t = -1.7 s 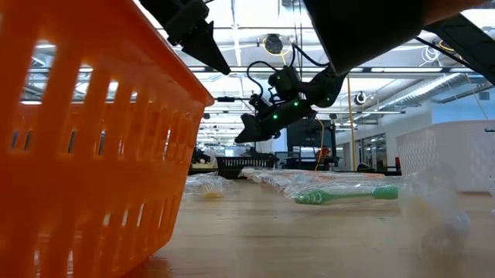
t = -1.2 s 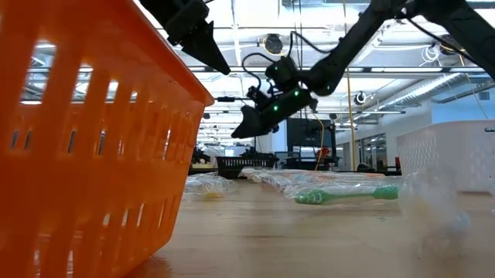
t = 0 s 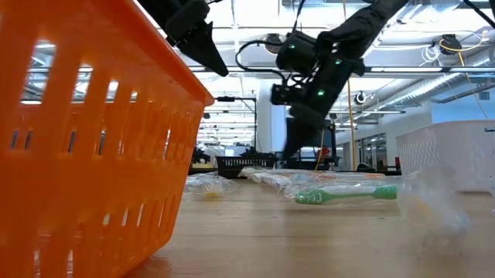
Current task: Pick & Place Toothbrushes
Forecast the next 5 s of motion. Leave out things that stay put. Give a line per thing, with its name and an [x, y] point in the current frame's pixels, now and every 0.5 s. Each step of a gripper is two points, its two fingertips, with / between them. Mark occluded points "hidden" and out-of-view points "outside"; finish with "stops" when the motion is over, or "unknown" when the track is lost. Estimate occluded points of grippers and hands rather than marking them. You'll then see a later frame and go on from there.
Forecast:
wrapped orange toothbrush: [303, 174] [303, 174] [303, 174] [303, 174] [303, 174] [303, 174] [303, 174] [302, 174] [300, 174] [295, 154] [289, 130]
robot's left gripper: [231, 72]/[232, 73] [231, 72]/[232, 72] [235, 78]/[236, 77] [240, 80]/[241, 79] [241, 78]/[242, 77] [241, 78]/[243, 77] [241, 78]/[243, 77] [241, 78]/[243, 77] [241, 78]/[243, 77] [242, 78]/[243, 77] [250, 69]/[252, 67]
robot's right gripper: [291, 159]/[293, 157] [311, 150]/[313, 150] [314, 146]/[316, 148] [314, 146]/[317, 147] [314, 147]/[317, 147] [315, 151]/[317, 152] [314, 168]/[317, 167] [311, 166]/[315, 165] [311, 184]/[315, 182] [312, 181]/[312, 181] [300, 128]/[301, 129]

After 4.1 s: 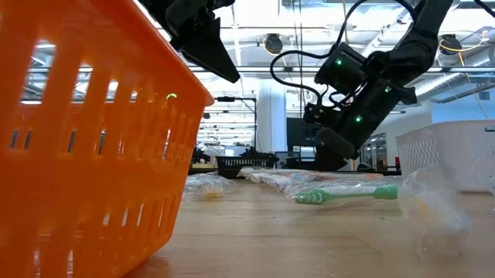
wrapped orange toothbrush: [300, 174] [294, 149] [290, 119] [293, 68] [296, 16] [294, 6] [292, 7] [266, 16] [240, 25] [214, 35] hidden
robot's left gripper: [242, 78]/[243, 77] [242, 78]/[243, 77] [253, 65]/[255, 63] [277, 30]/[281, 27] [286, 8]/[290, 3] outside outside outside outside [224, 16]/[224, 16] [153, 52]/[154, 52]
robot's right gripper: [311, 184]/[314, 182] [312, 178]/[313, 178] [299, 112]/[299, 113] [303, 43]/[303, 44] [307, 19]/[307, 20] [306, 17]/[306, 18] [301, 21]/[300, 22] [301, 24]/[301, 25] [303, 31]/[302, 35] [304, 34]/[303, 38] [305, 36]/[304, 40]

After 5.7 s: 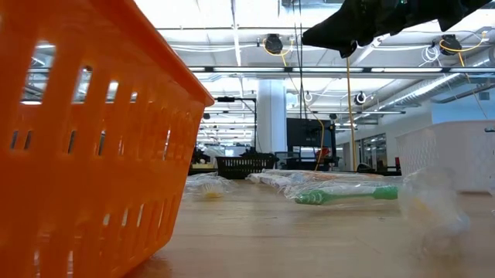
robot's left gripper: [98, 70]/[99, 70] [82, 69]/[83, 69] [42, 101]/[44, 101] [46, 100]/[53, 102] [63, 97]/[73, 99] [87, 92]/[97, 93] [111, 87]/[119, 87] [114, 87]/[122, 86] stops
robot's right gripper: [305, 37]/[304, 41] [305, 37]/[304, 41] [305, 38]/[304, 42] [305, 38]/[304, 42] [301, 41]/[299, 46] [267, 67]/[263, 72] [240, 129]/[233, 130] [228, 171]/[219, 166] [224, 166]/[214, 161] [220, 202]/[212, 196] [221, 195]/[220, 194]

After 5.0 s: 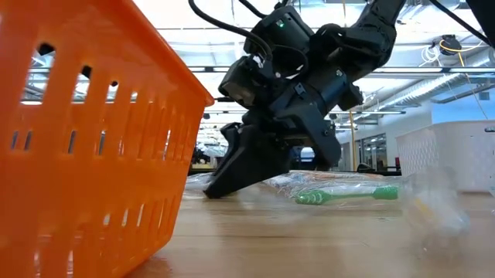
wrapped orange toothbrush with yellow bristles: [198, 187] [199, 107] [196, 45] [195, 19] [200, 11] [205, 4] [206, 3] [205, 4] [187, 14] [164, 27] hidden
robot's left gripper: [115, 86]/[124, 86] [121, 85]/[129, 84] [128, 81]/[136, 79] [159, 56]/[166, 54] [193, 12]/[199, 6] [202, 1]/outside outside outside outside [154, 31]/[154, 31] [110, 52]/[110, 51]
robot's right gripper: [221, 195]/[220, 194] [223, 108]/[223, 108] [240, 51]/[240, 51] [239, 43]/[239, 44] [236, 34]/[236, 35] [235, 32]/[235, 32] [235, 32]/[235, 32] [235, 31]/[235, 33] [238, 39]/[239, 44] [244, 53]/[244, 57] [246, 57]/[246, 61]

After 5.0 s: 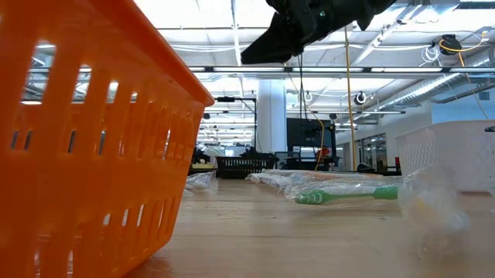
robot's left gripper: [110, 52]/[110, 51] [56, 65]/[56, 64] [37, 84]/[39, 83] [37, 88]/[41, 88] [48, 88]/[54, 89] [103, 66]/[105, 52] [94, 110]/[93, 101] [90, 142]/[89, 137] [86, 159]/[85, 154] [91, 167]/[92, 165] [96, 166]/[96, 165]
robot's right gripper: [246, 57]/[246, 61] [250, 63]/[250, 67] [256, 73]/[255, 77] [260, 86]/[259, 89] [260, 86]/[259, 89] [260, 86]/[259, 89] [262, 90]/[262, 93] [279, 102]/[276, 105] [283, 102]/[279, 106] stops

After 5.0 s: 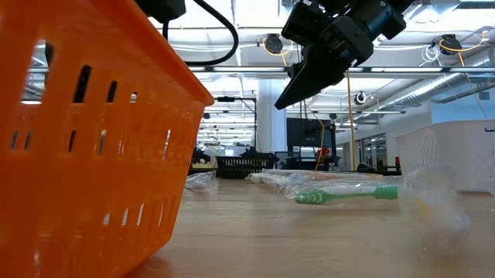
wrapped gray toothbrush: hidden hidden hidden hidden [204, 93] [246, 73] [247, 85] [274, 173] stops
robot's left gripper: [96, 166]/[96, 165] [92, 180]/[92, 180] [116, 147]/[116, 147] [176, 89]/[176, 89] [218, 57]/[218, 57] [260, 30]/[260, 30] [262, 28]/[262, 28] [262, 28]/[262, 28] [247, 43]/[247, 42] [242, 89]/[243, 88] [259, 125]/[268, 116]
robot's right gripper: [284, 103]/[280, 106] [284, 102]/[280, 106] [282, 101]/[278, 104] [280, 99]/[277, 103] [258, 71]/[257, 77] [253, 60]/[253, 66] [251, 56]/[252, 62] [252, 61]/[252, 62] [279, 113]/[279, 114] [289, 124]/[287, 126] [292, 131]/[291, 131]

